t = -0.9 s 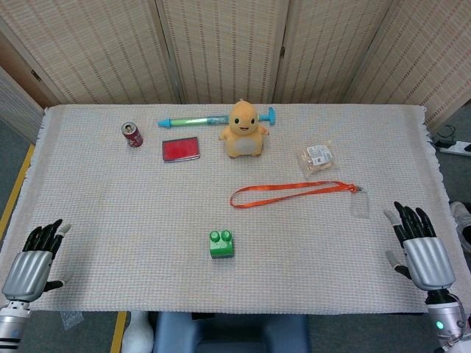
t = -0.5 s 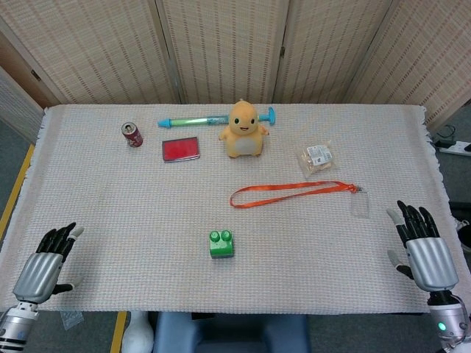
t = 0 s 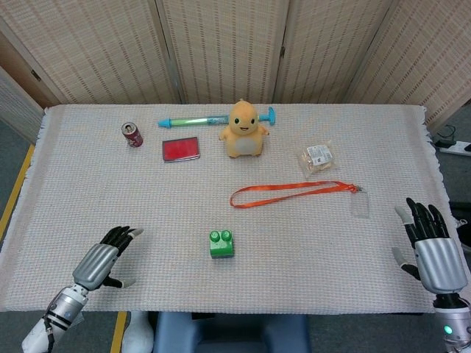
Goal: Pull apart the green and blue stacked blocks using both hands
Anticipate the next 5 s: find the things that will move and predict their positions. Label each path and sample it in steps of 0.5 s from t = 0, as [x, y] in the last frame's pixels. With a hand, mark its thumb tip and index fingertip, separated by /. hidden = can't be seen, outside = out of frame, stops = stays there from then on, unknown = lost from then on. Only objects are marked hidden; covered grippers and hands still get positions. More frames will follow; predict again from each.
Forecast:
green block: [222, 243] [222, 243] [222, 243] [222, 243] [222, 242] [217, 238] [208, 234] [199, 231] [208, 231] [210, 228] [210, 225]
blue block: [222, 246] [222, 246] [222, 246] [222, 246] [223, 245] [219, 242] [212, 239] [205, 235] [215, 233] [219, 231] [219, 229]
left robot hand: [136, 280]/[144, 229] [178, 269]/[178, 219] [201, 260]/[197, 212] [212, 260]/[211, 212] [218, 256]/[216, 214] [215, 252]/[212, 218] [207, 249]/[202, 221] [199, 246]/[193, 218] [207, 247]/[200, 218] [210, 244]/[204, 214] [209, 242]/[203, 211]
right robot hand: [393, 247]/[395, 207] [400, 248]/[404, 206] [404, 248]/[409, 205] [406, 247]/[413, 204] [409, 246]/[416, 203] [408, 246]/[414, 202] [394, 247]/[397, 204] [351, 252]/[349, 209] [294, 250]/[285, 206] [258, 249]/[246, 207] [238, 245]/[227, 204]

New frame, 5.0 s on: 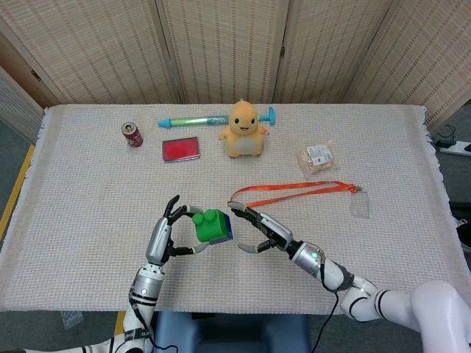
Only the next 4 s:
green block: [210, 225] [210, 227] [210, 227] [210, 224] [199, 231] [193, 242] [194, 244] stops
blue block: [219, 229] [219, 231] [219, 231] [223, 231] [239, 229] [270, 229] [285, 231] [271, 228] [272, 227]
left robot hand: [209, 242]/[203, 211] [209, 244]/[203, 213] [210, 244]/[204, 213] [209, 241]/[203, 210] [197, 247]/[193, 217] [190, 256]/[188, 229] [191, 257]/[190, 231] [179, 249]/[182, 208] [103, 251]/[108, 211]
right robot hand: [238, 245]/[227, 204] [226, 246]/[215, 208] [225, 244]/[220, 212] [230, 243]/[223, 214] [249, 240]/[238, 213] [280, 240]/[268, 214] [296, 243]/[281, 214] [311, 243]/[296, 203] [373, 251]/[370, 212]

